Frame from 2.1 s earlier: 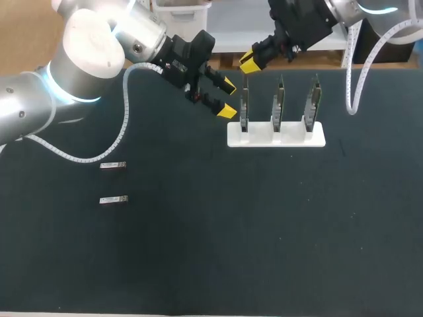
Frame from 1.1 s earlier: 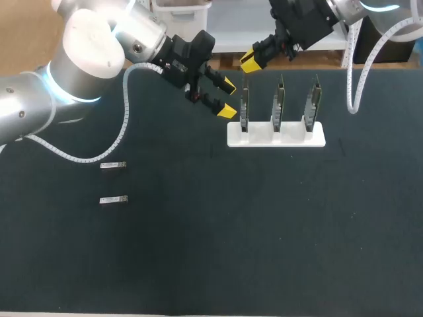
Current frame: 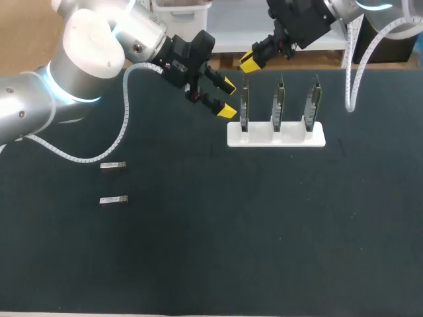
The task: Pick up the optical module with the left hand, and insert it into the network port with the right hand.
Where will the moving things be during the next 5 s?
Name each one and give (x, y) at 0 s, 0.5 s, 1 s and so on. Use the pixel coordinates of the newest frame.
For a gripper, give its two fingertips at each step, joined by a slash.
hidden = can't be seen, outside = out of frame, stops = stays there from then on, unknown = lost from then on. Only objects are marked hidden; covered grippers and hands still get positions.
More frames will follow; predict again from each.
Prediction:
silver optical module: (246, 75) (246, 78) (246, 79) (246, 81) (245, 87) (245, 91) stops
robot's right gripper: (244, 68)/(243, 64) (244, 70)/(244, 67) (244, 72)/(244, 69) (245, 73)/(245, 70) (244, 74)/(244, 71) (246, 79)/(244, 62) (247, 77)/(246, 61) (245, 73)/(244, 72) (244, 77)/(244, 77) stops

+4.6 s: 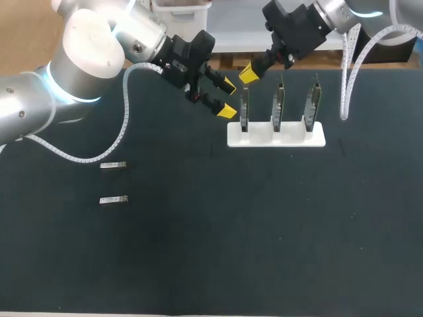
robot's right gripper: (243, 79)/(243, 79) (244, 81)/(244, 81) (243, 82)/(243, 81) (243, 79)/(243, 79) (252, 64)/(252, 64) (281, 63)/(281, 63) (298, 77)/(298, 77) (297, 78)/(297, 78) (292, 76)/(292, 76) stops

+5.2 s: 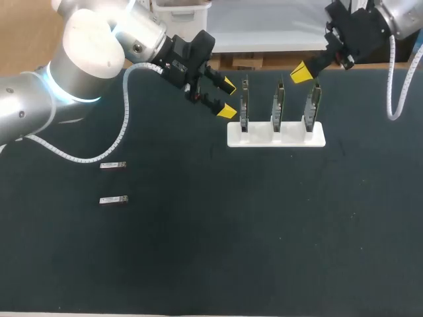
robot's left gripper: (233, 92)/(233, 114) (233, 92)/(233, 114) (233, 92)/(233, 114) (233, 92)/(233, 114) (228, 89)/(227, 112) (195, 99)/(194, 125) (149, 118)/(150, 146) (123, 135)/(125, 165) (109, 144)/(111, 175) (103, 152)/(106, 183) (102, 155)/(100, 185)
robot's right gripper: (293, 79)/(293, 79) (293, 81)/(292, 78) (296, 88)/(289, 72) stops

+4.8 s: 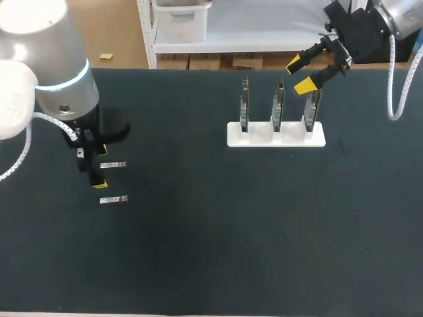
silver optical module: (113, 165) (113, 165) (113, 165) (113, 165) (114, 167) (120, 158) (135, 124) (155, 81) (178, 42) (212, 27) (246, 28)
robot's left gripper: (102, 155)/(102, 185) (104, 153)/(102, 183) (107, 156)/(104, 185) (107, 157)/(105, 186) (107, 167)/(106, 177) (113, 166)/(113, 170) (118, 121)/(119, 125) (134, 73)/(137, 75) (174, 52)/(177, 54) (209, 35)/(211, 38) (247, 37)/(249, 40)

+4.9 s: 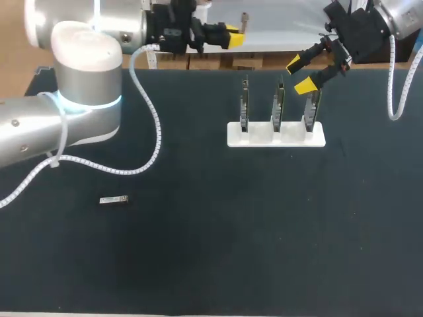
silver optical module: (243, 27) (260, 33) (275, 42) (285, 50) (290, 52) (290, 56) (288, 57) (286, 60) (286, 62) stops
robot's left gripper: (240, 36)/(241, 39) (261, 41)/(262, 44) (273, 47)/(274, 50) (284, 58)/(285, 61) (289, 59)/(290, 62) (288, 64)/(289, 67) (287, 65)/(288, 68) (286, 67)/(286, 71) (285, 69)/(285, 72) stops

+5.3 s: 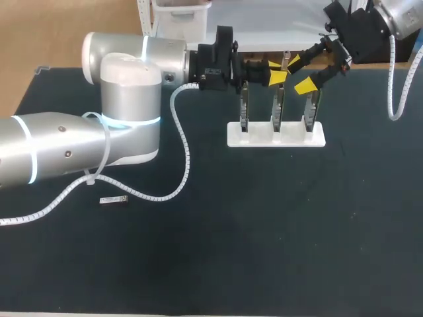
robot's left gripper: (284, 72)/(285, 75) (284, 72)/(285, 75) (284, 72)/(285, 75) (284, 72)/(285, 75) (284, 72)/(285, 75) (284, 72)/(285, 75) (284, 72)/(285, 75) (284, 72)/(285, 75) (284, 72)/(285, 75) (284, 72)/(284, 75) (282, 65)/(287, 84)
robot's right gripper: (297, 90)/(289, 71) (297, 90)/(289, 71) (297, 81)/(290, 62) (294, 72)/(287, 51) (289, 68)/(282, 48) (287, 66)/(280, 46) (288, 67)/(280, 47) (287, 67)/(280, 47) (285, 61)/(281, 52) (283, 58)/(282, 55) (283, 58)/(282, 54)

